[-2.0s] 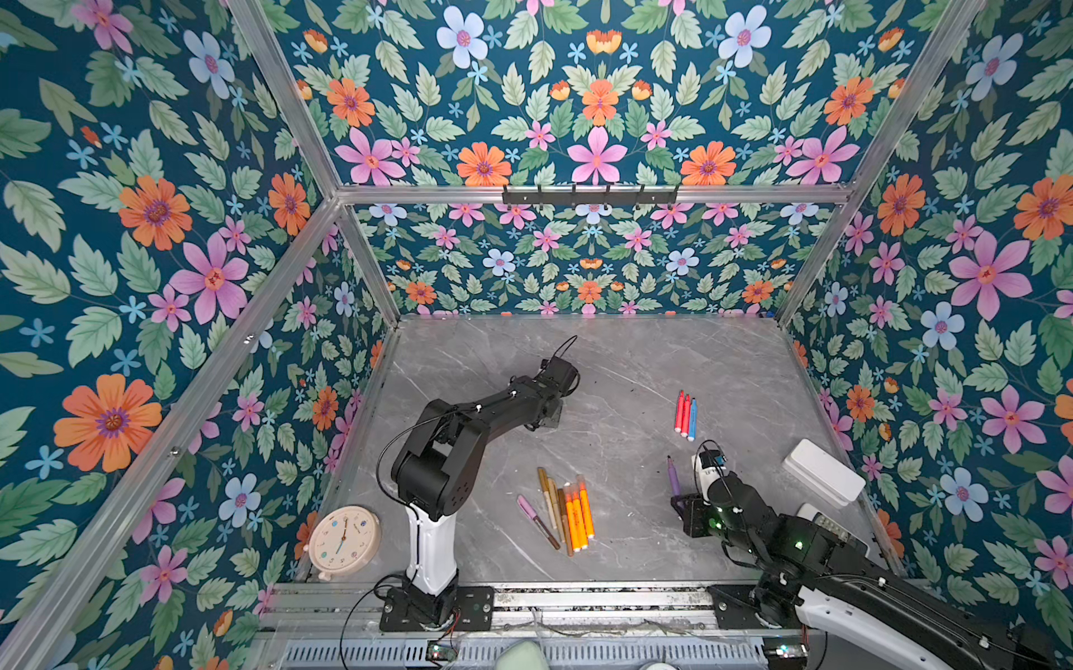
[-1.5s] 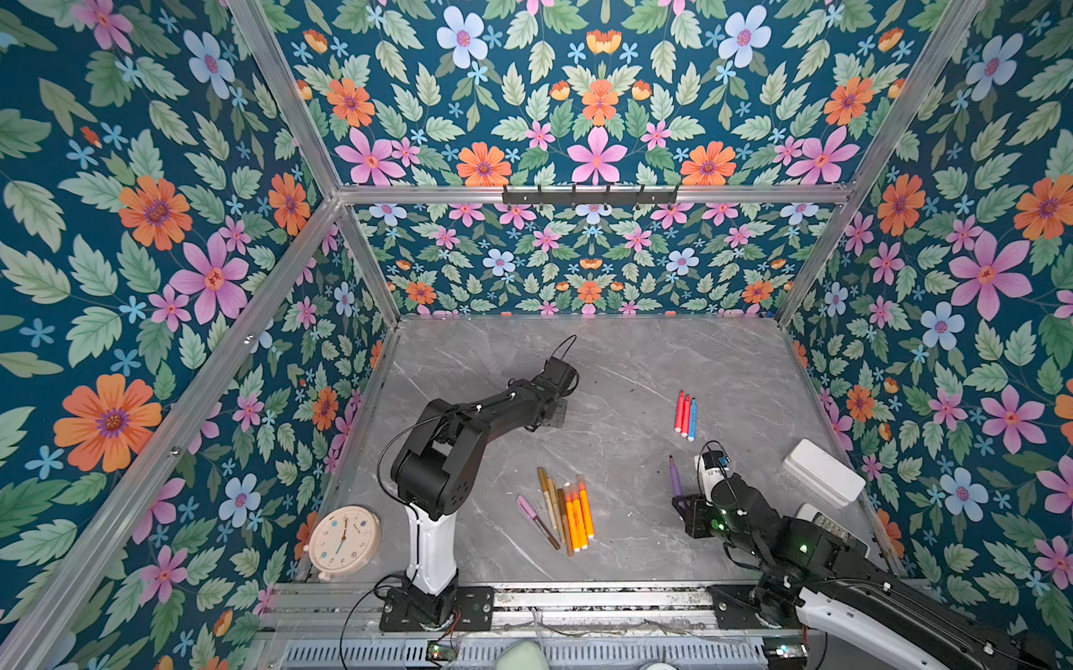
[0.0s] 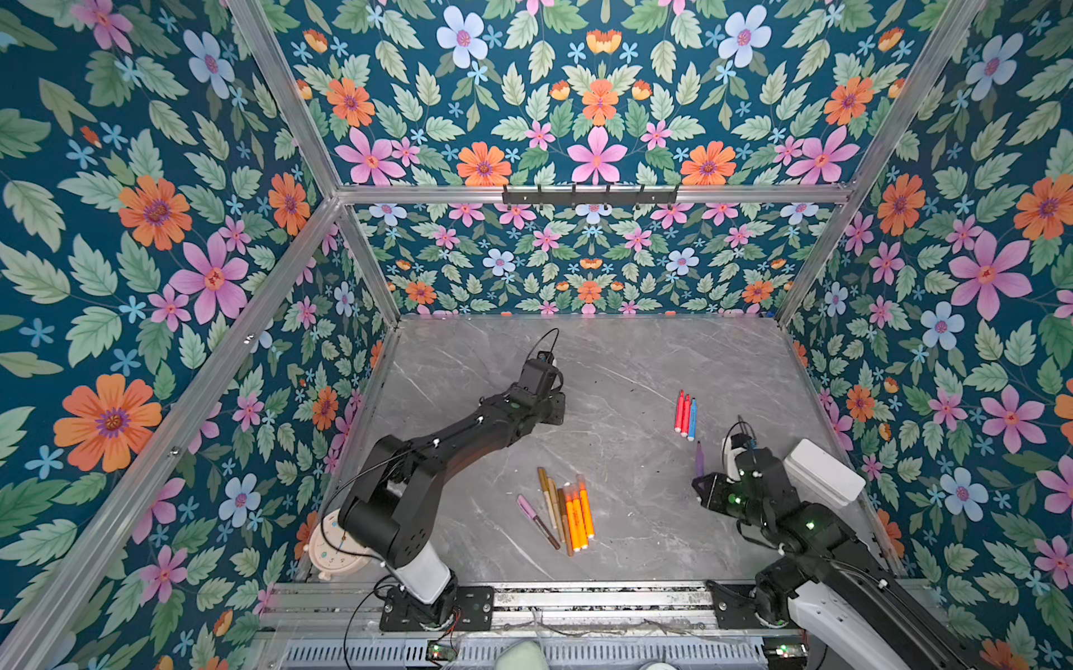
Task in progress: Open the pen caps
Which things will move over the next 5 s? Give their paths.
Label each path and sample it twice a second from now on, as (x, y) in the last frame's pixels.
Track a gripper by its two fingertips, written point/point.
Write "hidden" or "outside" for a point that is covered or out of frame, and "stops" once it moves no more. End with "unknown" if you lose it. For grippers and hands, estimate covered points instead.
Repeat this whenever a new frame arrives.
purple marker: (701, 471) (726, 432) (704, 418) (702, 410) (703, 410) (705, 421) (701, 424) (699, 422) (699, 422) hidden (699, 422)
robot's left gripper: (546, 402)/(561, 404) (550, 417)/(563, 420) (561, 409)/(574, 414) (562, 410)/(576, 414) (560, 410)/(575, 415) (561, 410)/(576, 415) (561, 410)/(576, 415) (562, 411)/(576, 415) (561, 411)/(576, 416) (559, 411)/(574, 415) (519, 410)/(536, 411)
robot's right gripper: (694, 483)/(699, 485) (722, 434)/(725, 438) (699, 427)/(703, 430) (692, 410)/(696, 413) (702, 420)/(707, 422) (700, 429)/(711, 435) (696, 424)/(708, 430) (691, 418)/(706, 426) (688, 417)/(703, 425) (683, 415)/(700, 421) (592, 499)/(608, 495)

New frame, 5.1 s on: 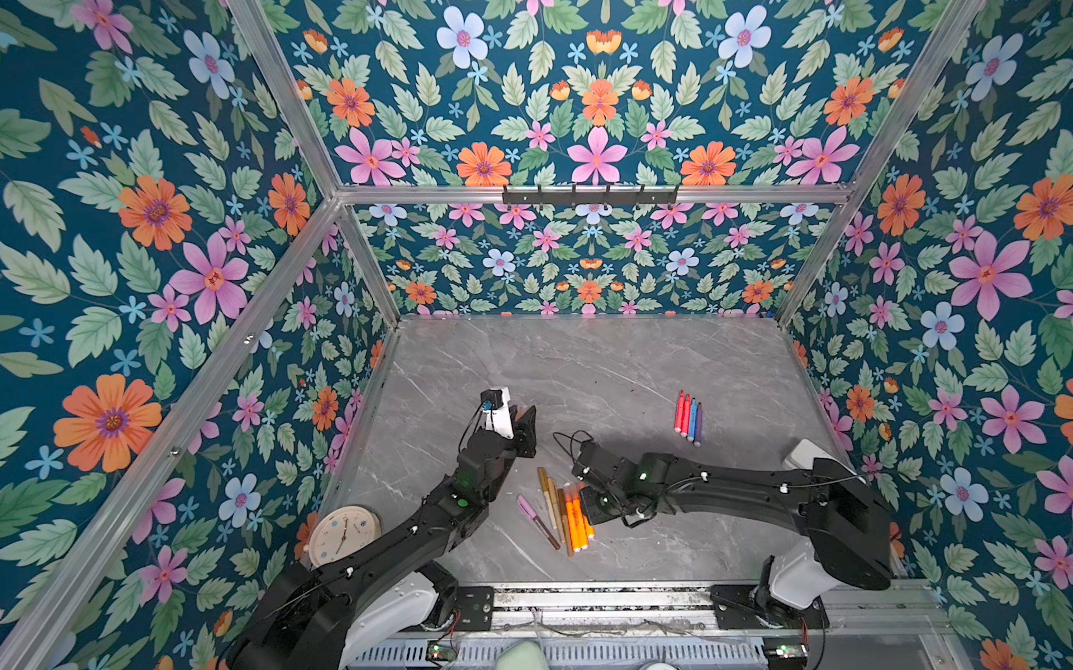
orange marker: (587, 509) hidden hidden hidden (645, 472) (652, 472) stops
translucent orange pen cap: (582, 482) hidden hidden hidden (640, 444) (648, 442) stops
robot's left gripper: (517, 408)/(534, 409) (518, 408)/(535, 409) (519, 408)/(536, 409) (526, 407)/(549, 409) (608, 417)/(623, 423) (641, 430)/(651, 433) (648, 433)/(655, 436) stops
robot's right gripper: (583, 508)/(599, 503) (587, 523)/(602, 519) (595, 523)/(605, 520) (635, 503)/(640, 503) (645, 496)/(649, 495) (654, 491)/(658, 491) (657, 488)/(661, 487) (656, 488)/(660, 487) (656, 489)/(660, 488) (654, 480)/(665, 479) (646, 478)/(648, 477)

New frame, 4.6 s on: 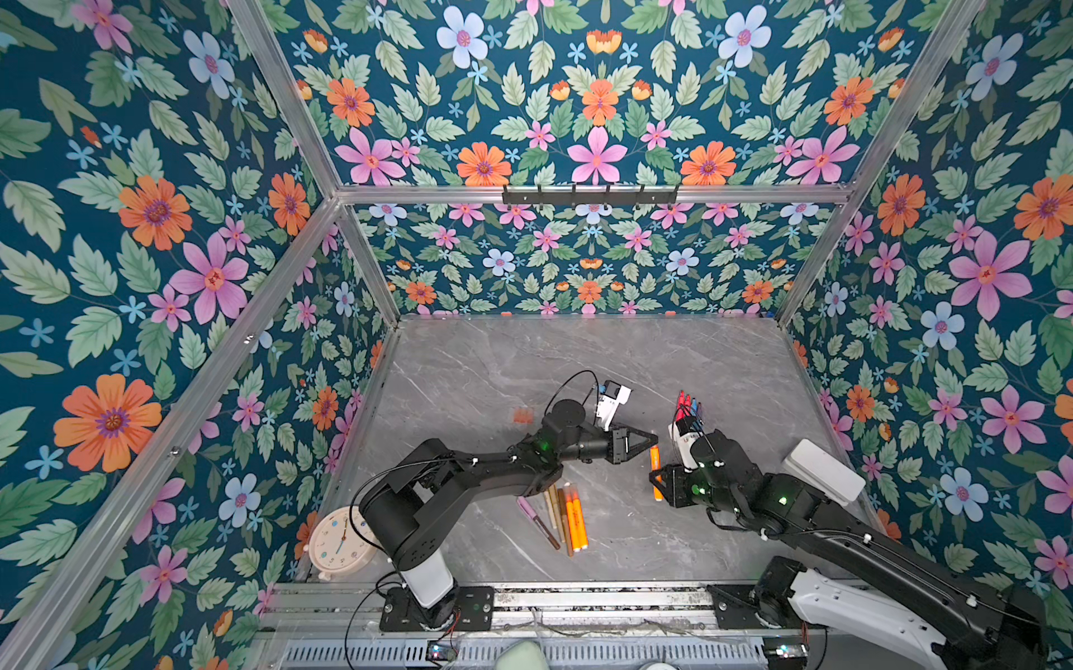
orange marker: (655, 471) (655, 473) (654, 474) (655, 478) (651, 489) (648, 500) (661, 502) (680, 497) (685, 497) (687, 497) (692, 489)
translucent orange pen cap: (654, 442) (655, 442) (655, 442) (653, 438) (638, 417) (623, 396) hidden hidden hidden hidden hidden
robot's left gripper: (654, 439)/(656, 439) (653, 440)/(655, 441) (651, 437)/(660, 440) (657, 442)/(663, 444) (658, 443)/(660, 444) (623, 396)/(626, 396) (595, 381)/(598, 380) (548, 410)/(552, 411) (543, 413)/(547, 414) (538, 417)/(545, 420) (536, 408)/(548, 413)
robot's right gripper: (650, 476)/(661, 475) (645, 479)/(650, 478) (646, 481)/(650, 481) (648, 480)/(652, 479) (646, 481)/(651, 480) (641, 504)/(646, 503) (666, 499)/(671, 500) (676, 503)/(681, 503) stops

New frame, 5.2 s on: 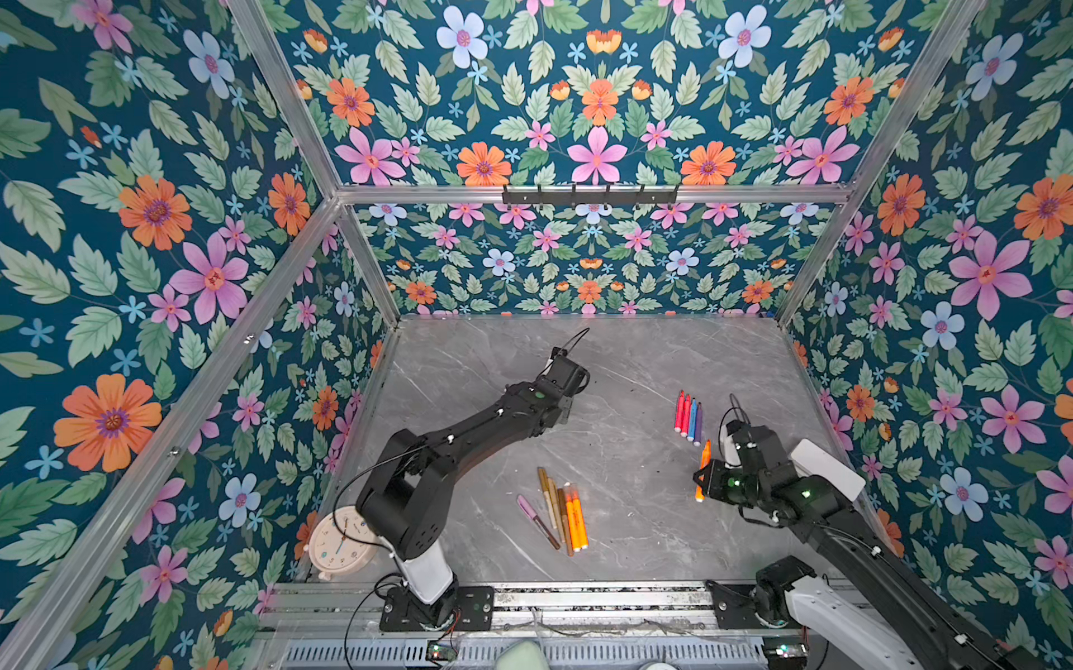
orange marker: (702, 471) (728, 441) (721, 422) (711, 426) stops
robot's left gripper: (539, 398)/(552, 402) (511, 416)/(526, 417) (506, 413)/(520, 414) (509, 414)/(523, 415) (510, 415)/(524, 416) (511, 415)/(525, 416) (511, 415)/(525, 416) (511, 415)/(525, 416) (498, 417)/(512, 417) stops
robot's right gripper: (696, 476)/(701, 478) (720, 441)/(725, 444) (715, 425)/(720, 428) (706, 429)/(713, 432) (701, 426)/(714, 434) (691, 420)/(709, 431) (691, 419)/(708, 431) (682, 421)/(702, 428) (586, 498)/(603, 492) (578, 525)/(592, 519) (606, 516)/(621, 513)

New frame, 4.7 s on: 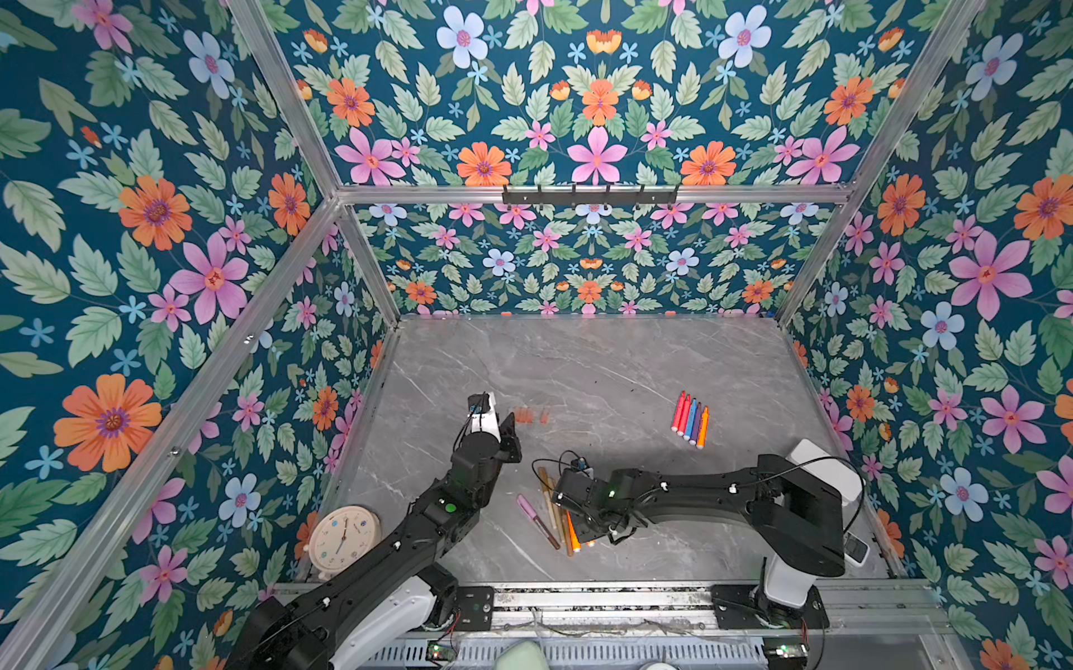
orange marker: (583, 516) hidden hidden hidden (649, 466) (637, 461) (624, 457) (608, 436) stops
translucent orange pen cap: hidden hidden hidden hidden (644, 444) (631, 438) (618, 432) (601, 413) stops
robot's left gripper: (499, 417)/(513, 417) (501, 417)/(515, 417) (505, 418)/(519, 418) (562, 409)/(575, 411) (603, 409)/(616, 410) (607, 368)/(621, 367) (589, 368)/(604, 368) (562, 399)/(580, 398) (593, 404)/(605, 401) stops
robot's right gripper: (583, 524)/(597, 519) (607, 519)/(622, 515) (609, 518)/(611, 517) (635, 480)/(640, 480) (656, 491)/(661, 490) (647, 494)/(651, 494) (628, 477)/(632, 476) (604, 443)/(608, 442) stops

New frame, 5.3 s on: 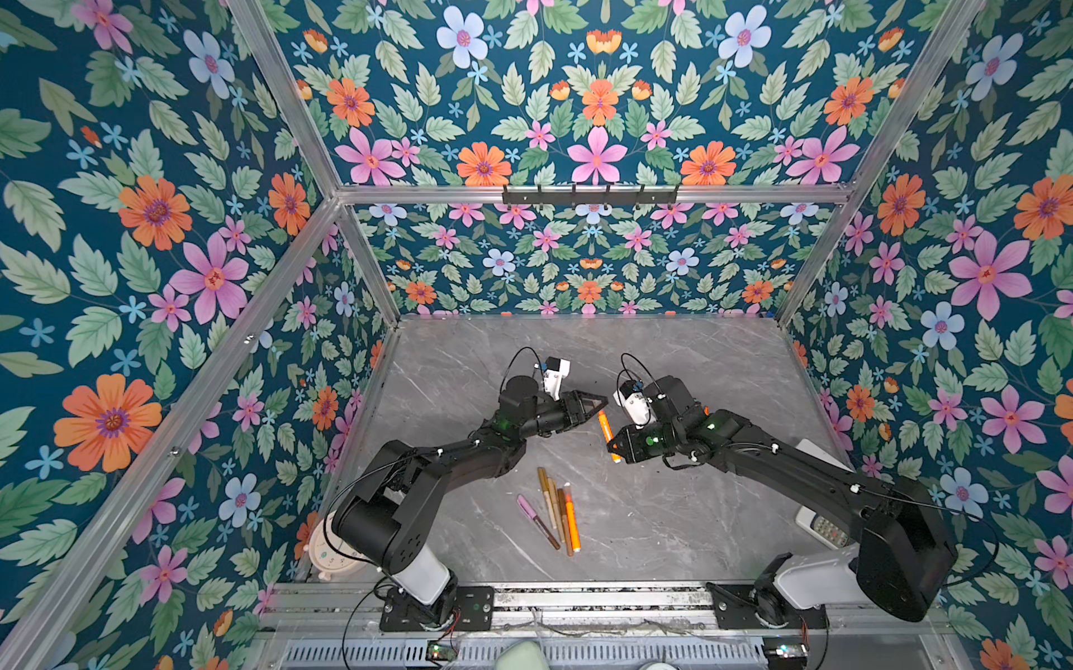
orange marker: (609, 434) (609, 434) (610, 432) (611, 428) (613, 425) (637, 459) (661, 457) stops
translucent orange pen cap: (600, 409) (602, 407) (604, 407) (604, 403) (596, 385) (573, 350) hidden hidden hidden hidden hidden
robot's left gripper: (601, 405)/(608, 401) (604, 405)/(607, 403) (605, 403)/(607, 402) (608, 403)/(609, 401) (589, 366)/(590, 365) (572, 351)/(575, 349) (553, 403)/(557, 403) (554, 413)/(558, 413) (550, 414)/(554, 414) stops
robot's right gripper: (609, 446)/(613, 445) (611, 447)/(614, 446) (610, 447)/(617, 445) (608, 449)/(612, 448) (611, 461)/(615, 459) (633, 478)/(639, 476) (655, 476)/(660, 476) stops

